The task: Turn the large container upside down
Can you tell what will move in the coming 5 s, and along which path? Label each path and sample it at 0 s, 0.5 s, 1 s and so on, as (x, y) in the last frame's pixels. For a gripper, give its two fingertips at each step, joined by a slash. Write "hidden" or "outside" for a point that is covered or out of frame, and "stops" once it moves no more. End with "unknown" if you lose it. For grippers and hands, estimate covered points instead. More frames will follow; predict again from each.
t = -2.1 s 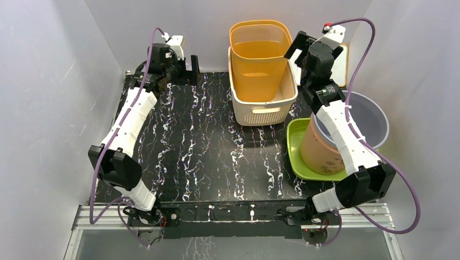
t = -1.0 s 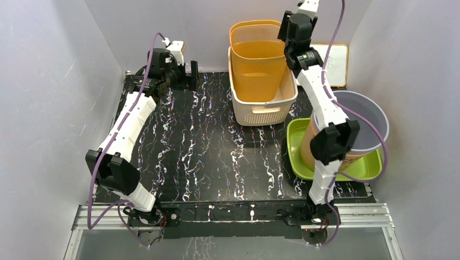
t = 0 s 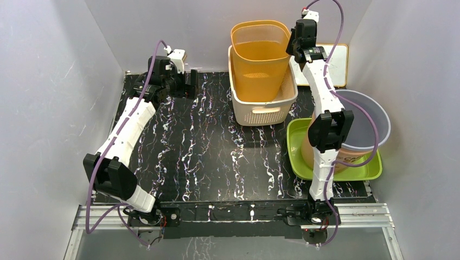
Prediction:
orange mesh bin: (260, 61) (260, 61) (253, 50) (232, 44) (182, 82) (188, 97) (186, 94) stops
robot's left gripper: (178, 88)/(199, 92) (172, 89)/(194, 92) (156, 80)/(181, 81) (111, 60)/(142, 52) (87, 67)/(120, 55) (111, 81)/(142, 76) (132, 89)/(161, 89) (167, 76)/(189, 85) (196, 71)/(214, 78) (204, 77)/(222, 82) (211, 83)/(226, 87)
robot's right gripper: (291, 47)/(293, 47) (291, 48)/(293, 48) (301, 21)/(304, 21) (275, 18)/(278, 18) (210, 61)/(212, 60) (214, 77)/(216, 76) (216, 73)/(231, 73) (231, 54)/(253, 56) (268, 61)/(287, 68) (274, 72)/(292, 79) (279, 77)/(296, 84)

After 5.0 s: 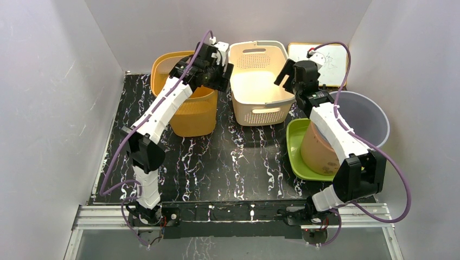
orange mesh bin: (185, 93) (182, 94) (178, 92) (166, 82) (184, 97) (177, 94) (171, 79) (174, 69) (183, 68) stops
robot's left gripper: (211, 83)/(226, 87) (210, 86)/(212, 87) (201, 83)/(203, 83) (167, 74)/(168, 73) (166, 80)/(167, 79) (149, 91)/(148, 90) (143, 78)/(142, 77) (155, 79)/(155, 78) (153, 71)/(153, 70) (161, 67)/(160, 67) (160, 72)/(159, 71)
robot's right gripper: (279, 77)/(296, 85) (281, 78)/(297, 86) (282, 80)/(298, 88) (284, 83)/(300, 91) (291, 86)/(306, 94) (290, 86)/(306, 94) (289, 88)/(305, 95) stops

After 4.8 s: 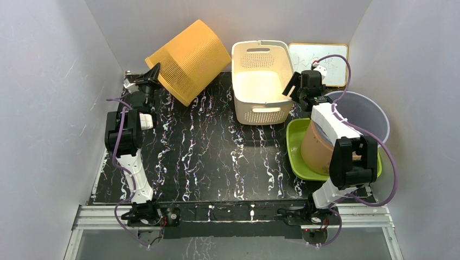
orange mesh bin: (188, 62) (176, 72) (170, 76) (168, 82) (172, 87) (170, 91) (158, 92) (157, 92) (157, 92) (154, 88) (144, 81)
cream perforated basket: (263, 83) (263, 83) (263, 83) (263, 83) (263, 83) (243, 78) (229, 81) stops
robot's left gripper: (160, 63)/(159, 63) (147, 87)/(146, 87) (145, 99)/(144, 98) (152, 121)/(147, 114) (157, 127)/(152, 115) (133, 121)/(139, 105) (124, 117)/(136, 102) (130, 87)/(141, 78) (186, 96)/(196, 95) (175, 108)/(189, 105) (149, 110)/(165, 104)
robot's right gripper: (287, 90)/(302, 97) (286, 89)/(301, 96) (285, 89)/(300, 97) (285, 89)/(300, 97) (284, 89)/(298, 96) (264, 84)/(281, 87) (242, 89)/(260, 88) (250, 80)/(269, 82) (256, 80)/(274, 84) (263, 79)/(280, 84) (263, 82)/(280, 87)

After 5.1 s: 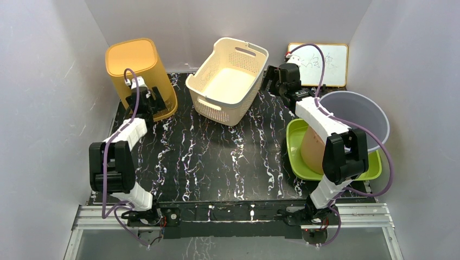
orange mesh bin: (141, 79) (134, 75) (134, 75) stops
cream perforated basket: (227, 82) (227, 82) (227, 82) (227, 82) (227, 82) (227, 82) (230, 83) (235, 85) (183, 91) (164, 105) (157, 116)
robot's left gripper: (142, 108)/(159, 102) (132, 100)/(149, 95) (141, 101)/(159, 95) (152, 117)/(169, 111) (152, 121)/(168, 115) (151, 125)/(168, 119) (146, 117)/(164, 111) (127, 95)/(149, 89) (96, 69)/(122, 60) (89, 68)/(115, 57) (93, 67)/(119, 57)
robot's right gripper: (263, 83)/(280, 88) (263, 84)/(281, 88) (262, 86)/(280, 89) (233, 75)/(251, 71) (210, 103)/(221, 94) (210, 105)/(218, 98) (211, 105)/(215, 102) (207, 104)/(208, 102) (181, 87)/(183, 87) (167, 99)/(168, 99) (169, 104)/(169, 105)

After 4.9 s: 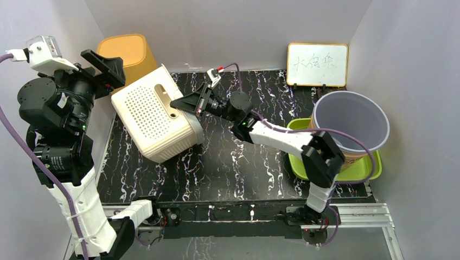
cream perforated basket: (157, 115) (156, 126) (186, 98) (193, 97) (197, 97) (203, 98) (206, 100) (206, 101) (206, 101) (206, 101) (207, 97)
robot's left gripper: (92, 67)/(119, 57) (96, 65)/(121, 55) (100, 65)/(125, 56) (107, 68)/(130, 60) (113, 71)/(136, 64) (116, 71)/(139, 64) (119, 74)/(141, 67) (124, 80)/(145, 73) (144, 113)/(162, 106) (158, 115)/(173, 108) (168, 110)/(183, 103)
robot's right gripper: (170, 103)/(170, 104) (181, 107)/(180, 109) (223, 86)/(222, 87) (235, 89)/(234, 92) (239, 90)/(238, 94) (244, 95)/(245, 99) (248, 101)/(251, 105) (258, 99)/(263, 101) (246, 89)/(252, 90) (220, 108)/(233, 106) (216, 118)/(233, 114)

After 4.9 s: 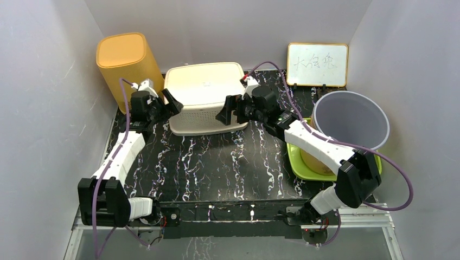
cream perforated basket: (206, 98) (215, 85) (219, 80) (220, 76) stops
peach bucket with grey interior: (344, 133) (344, 133) (344, 133) (344, 133) (344, 133) (344, 133) (344, 133) (344, 133) (344, 133) (346, 136) (339, 112)
robot's left gripper: (167, 112)/(181, 105) (180, 89)/(194, 83) (168, 91)/(189, 87) (162, 105)/(183, 102) (163, 111)/(184, 109) (165, 114)/(186, 112) (172, 116)/(191, 115) (178, 116)/(196, 115) stops
robot's right gripper: (216, 116)/(234, 112) (213, 119)/(230, 116) (212, 109)/(230, 108) (211, 92)/(231, 92) (214, 92)/(233, 91) (228, 87)/(248, 86) (274, 103)/(299, 105) (302, 98)/(328, 104) (312, 102)/(334, 108) (317, 109)/(319, 109) (322, 83)/(325, 84)

